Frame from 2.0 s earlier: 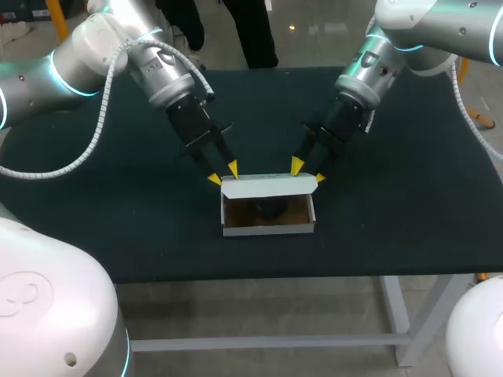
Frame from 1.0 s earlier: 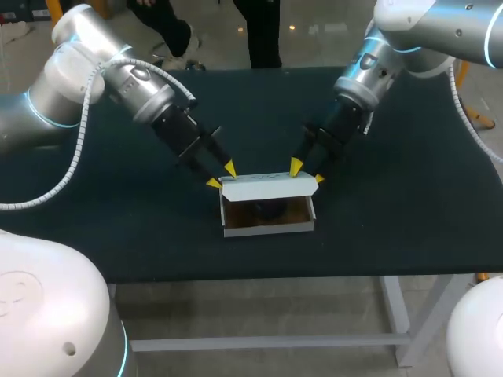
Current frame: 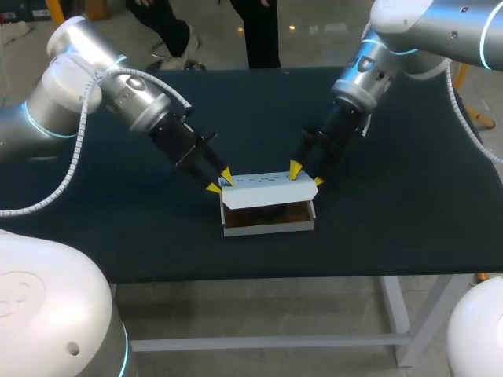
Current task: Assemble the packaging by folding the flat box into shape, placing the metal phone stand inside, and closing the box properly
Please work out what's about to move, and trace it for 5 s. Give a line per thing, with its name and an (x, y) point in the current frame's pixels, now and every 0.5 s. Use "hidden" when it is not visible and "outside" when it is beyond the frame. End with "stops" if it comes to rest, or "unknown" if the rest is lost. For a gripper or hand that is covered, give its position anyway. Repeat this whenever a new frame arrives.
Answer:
robot's left gripper: (223, 184) (225, 188) (225, 190) (226, 191) (217, 189) (212, 183) (216, 176) (224, 180) (233, 190) (236, 194) (240, 192)

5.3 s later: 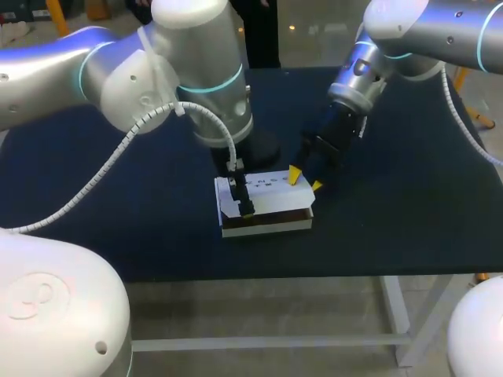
robot's left gripper: (244, 196) (246, 197) (243, 195) (247, 196) (247, 194) (248, 195) (250, 198) (249, 202) (249, 208) stops

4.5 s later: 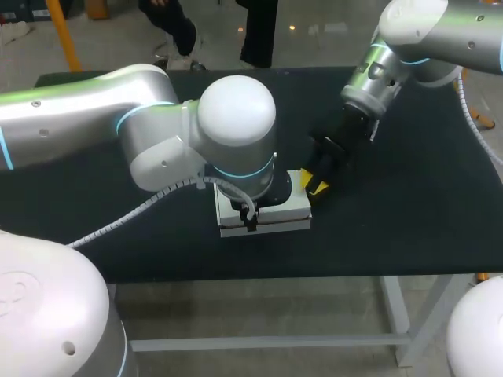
robot's left gripper: (249, 209) (248, 209) (248, 210) (248, 210) (248, 212) (233, 201) (230, 202) (230, 208) stops
robot's right gripper: (311, 188) (309, 190) (309, 200) (309, 202) (307, 203) (306, 203) (307, 205) (307, 207) (307, 212) (307, 205) (307, 210)

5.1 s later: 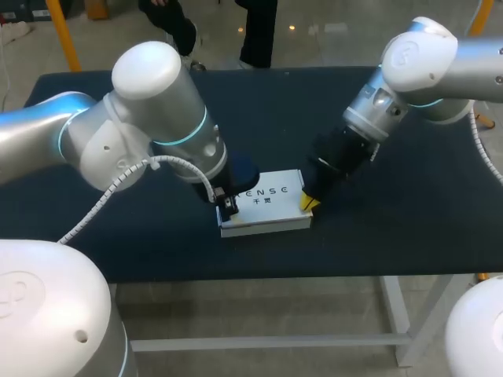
white cardboard box: (263, 203) (263, 203) (263, 203) (263, 203) (263, 203) (263, 203) (263, 203) (262, 201) (259, 189) (257, 172) (251, 152)
robot's left gripper: (234, 210) (237, 214) (242, 222) (249, 224) (260, 245) (266, 253) (272, 244) (269, 231) (265, 216) (262, 196) (257, 172)
robot's right gripper: (307, 205) (324, 177) (347, 168) (361, 168) (386, 165) (393, 169) (397, 166) (403, 169) stops

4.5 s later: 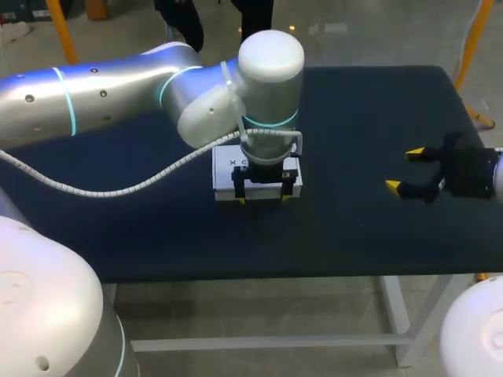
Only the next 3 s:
white cardboard box: (257, 172) (251, 152) (245, 131) (240, 111) (238, 107) (237, 102) (235, 98)
robot's left gripper: (262, 196) (257, 172) (252, 150) (243, 128) (237, 115) (240, 119) (226, 132)

